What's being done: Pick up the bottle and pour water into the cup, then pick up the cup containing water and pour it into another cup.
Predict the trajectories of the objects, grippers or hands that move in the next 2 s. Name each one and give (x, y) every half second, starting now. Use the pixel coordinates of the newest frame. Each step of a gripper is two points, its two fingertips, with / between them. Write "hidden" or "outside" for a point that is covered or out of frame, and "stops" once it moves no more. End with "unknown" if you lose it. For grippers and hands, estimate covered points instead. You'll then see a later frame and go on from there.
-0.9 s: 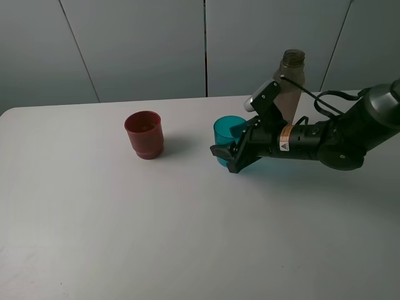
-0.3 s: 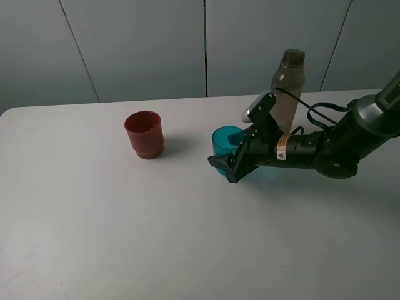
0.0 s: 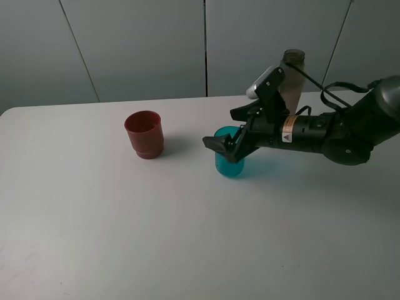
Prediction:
black robot gripper: (203, 140)/(231, 113) (236, 116)/(256, 107) (319, 120)/(326, 108) outside outside

